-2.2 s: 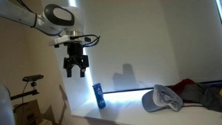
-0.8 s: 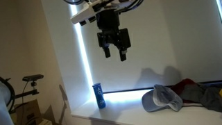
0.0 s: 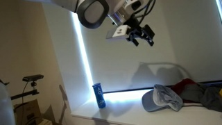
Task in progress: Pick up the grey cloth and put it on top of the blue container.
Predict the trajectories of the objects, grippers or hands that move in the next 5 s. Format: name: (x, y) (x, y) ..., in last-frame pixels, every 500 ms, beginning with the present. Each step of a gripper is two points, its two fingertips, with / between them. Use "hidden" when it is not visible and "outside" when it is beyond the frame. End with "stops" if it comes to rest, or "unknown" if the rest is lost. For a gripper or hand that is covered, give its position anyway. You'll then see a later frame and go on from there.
gripper: (153, 44)/(139, 45) (156, 61)/(142, 59) (158, 75)/(146, 71) (174, 81)/(164, 75) (177, 86)/(168, 78) outside/(219, 64) outside/(216, 67) (221, 85)/(208, 74) (211, 98)/(200, 88) (211, 97)/(202, 86) (209, 93)/(204, 82)

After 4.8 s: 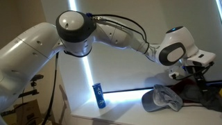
grey cloth: (205, 96) (205, 96) (205, 96) (205, 96) (204, 96) (204, 96) (204, 96) (204, 94) (204, 90) (203, 89) (204, 93)
dark red cap: (186, 91) (186, 91) (186, 91) (186, 91) (185, 92) (185, 93) (185, 93) (185, 89) (183, 82) (181, 79) (182, 84)
black and yellow cap: (221, 93) (221, 93) (221, 93) (221, 93) (221, 93) (221, 93) (221, 93) (221, 93) (221, 90) (220, 88) (220, 91)
gripper: (208, 93)/(203, 81) (209, 94)/(205, 82) (214, 101)/(213, 88) (207, 98)/(206, 86) (202, 100)/(201, 89) (196, 104)/(195, 94) (197, 100)/(196, 95) (200, 95)/(199, 94) (194, 75)/(194, 74) (190, 67)/(189, 66) (192, 69)/(190, 66)

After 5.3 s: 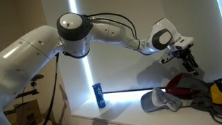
grey cloth: (204, 95) (204, 95) (204, 95) (205, 93) (205, 90) (206, 87) (201, 75) (194, 64) (182, 63) (171, 63) (163, 62)
dark red cap: (182, 86) (182, 86) (182, 86) (182, 86) (182, 86) (182, 85) (183, 89) (183, 92) (181, 92) (181, 91) (178, 89)
black and yellow cap: (219, 93) (219, 93) (219, 93) (220, 92) (220, 91) (221, 90) (221, 94) (221, 97) (218, 92) (218, 94) (214, 95)
gripper: (198, 74)/(196, 67) (206, 82)/(207, 72) (201, 85)/(201, 76) (201, 85)/(201, 78) (202, 83)/(202, 81) (207, 62)/(207, 61) (188, 32)/(188, 32) (171, 14)/(171, 14) (154, 1)/(153, 1) (139, 2)/(139, 2) (131, 9)/(131, 9)

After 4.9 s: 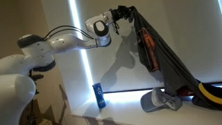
grey cloth: (164, 63) (155, 60) (155, 63) (154, 65) (149, 69) (140, 71) (131, 72) (122, 73) (123, 73) (114, 73) (110, 75)
light blue cap: (161, 101) (158, 101) (155, 101) stops
dark red cap: (179, 89) (171, 91) (170, 92) stops
black and yellow cap: (215, 94) (207, 100) (206, 103) stops
gripper: (132, 8)/(132, 8) (126, 7)/(126, 7) outside (129, 4)/(129, 4) (118, 14)/(118, 14) (107, 21)/(107, 21) (98, 22)/(98, 21) (108, 27)/(108, 27) (110, 28)/(110, 28) (101, 28)/(101, 28) (106, 32)/(106, 32)

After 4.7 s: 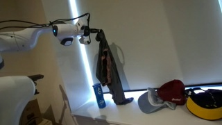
grey cloth: (110, 73) (110, 75) (111, 78) (111, 81) (114, 84) (114, 85) (110, 83) (106, 82) (106, 83) (108, 84) (111, 84)
gripper: (101, 31)/(101, 31) (107, 29)/(107, 29) (97, 31)/(97, 31) (101, 43)/(101, 43) (106, 53)/(106, 53) (103, 58)/(103, 58) (98, 53)/(98, 53) (90, 43)/(90, 43) (94, 46)/(94, 46) (99, 51)/(99, 51) (102, 50)/(102, 50)

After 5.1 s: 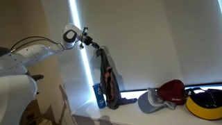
grey cloth: (112, 84) (108, 81) (108, 80) (108, 81) (111, 83) (109, 82) (110, 81) (114, 80) (113, 80) (111, 79) (105, 78)
gripper: (102, 50)/(102, 50) (95, 44)/(95, 44) (96, 41)/(96, 41) (95, 43)/(95, 43) (101, 48)/(101, 48) (97, 47)/(97, 47) (97, 46)/(97, 46) (104, 45)/(104, 45) (104, 45)/(104, 45) (100, 44)/(100, 44) (89, 41)/(89, 41)

